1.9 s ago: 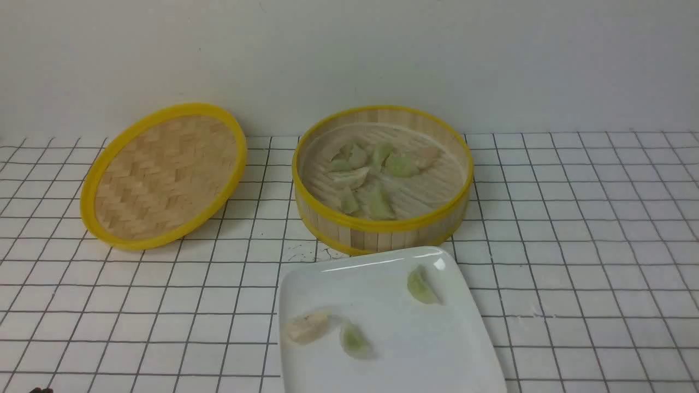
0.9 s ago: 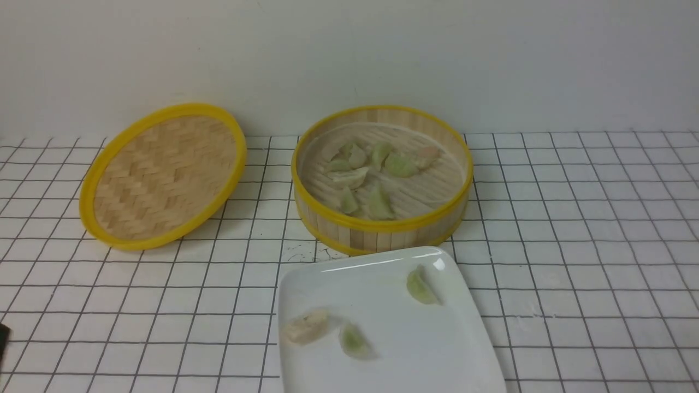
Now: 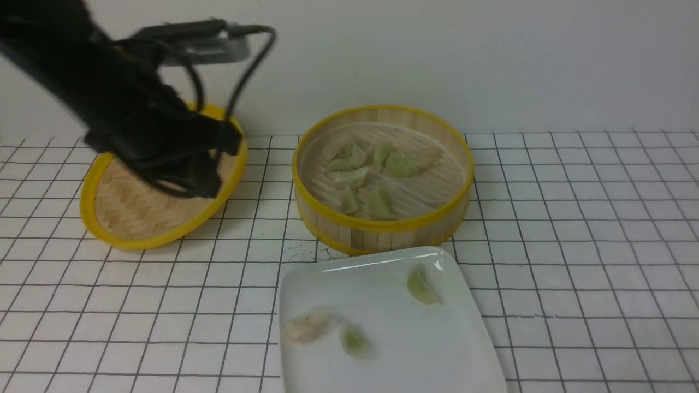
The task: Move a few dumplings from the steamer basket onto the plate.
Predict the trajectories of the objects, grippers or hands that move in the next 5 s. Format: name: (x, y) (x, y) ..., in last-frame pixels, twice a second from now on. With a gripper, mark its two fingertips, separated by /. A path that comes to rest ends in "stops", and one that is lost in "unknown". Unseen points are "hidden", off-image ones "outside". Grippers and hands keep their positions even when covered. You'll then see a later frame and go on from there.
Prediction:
small green dumpling: (348, 202) (348, 202) (347, 201) (353, 177) (368, 197) (357, 318) (355, 316) (355, 316) (355, 316) (364, 309) (378, 298)
green dumpling: (379, 203) (379, 203) (379, 203) (379, 203) (379, 203) hidden (379, 203) (377, 206) (369, 221) (372, 248) (384, 277)
robot's left gripper: (215, 189)/(215, 189) (330, 164)/(330, 164) (336, 189)/(359, 197) (345, 182)/(356, 185) (369, 215)/(382, 220) (355, 281)/(385, 300) (356, 161)/(391, 168) (363, 192)/(387, 197) (369, 153)/(381, 156) (370, 257)/(385, 263) (348, 161)/(379, 172)

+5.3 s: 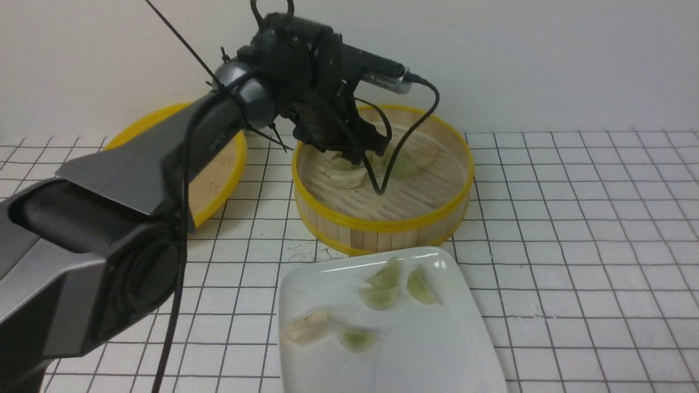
pale cream dumpling: (349, 178) hidden (337, 180) (344, 191) (351, 251) (347, 297) stops
robot's left gripper: (332, 144)/(360, 156) (335, 162)/(358, 178) (332, 177)/(346, 186) (336, 138)/(351, 146) (348, 265)/(362, 273) (348, 248)/(361, 255) (266, 45)/(266, 45) (149, 178)/(149, 178) (90, 218)/(90, 218) (35, 386)/(35, 386) outside

